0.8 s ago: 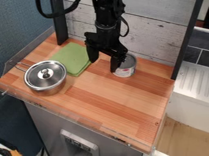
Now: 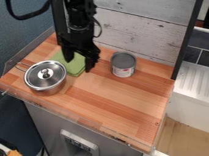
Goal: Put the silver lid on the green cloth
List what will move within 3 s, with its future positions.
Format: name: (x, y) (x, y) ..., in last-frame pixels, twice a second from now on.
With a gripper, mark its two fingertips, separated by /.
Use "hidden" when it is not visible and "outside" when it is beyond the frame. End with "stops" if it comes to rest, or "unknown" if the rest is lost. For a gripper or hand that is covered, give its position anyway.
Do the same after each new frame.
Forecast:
silver pot lid: (45, 75) (45, 75) (46, 75) (46, 75) (47, 65) (62, 56) (72, 50)
black robot gripper: (69, 62)/(88, 72) (48, 66)/(67, 75) (40, 74)/(53, 78) (42, 76)/(49, 78) (42, 64)/(50, 66) (58, 57)/(65, 58) (68, 52)/(74, 53)

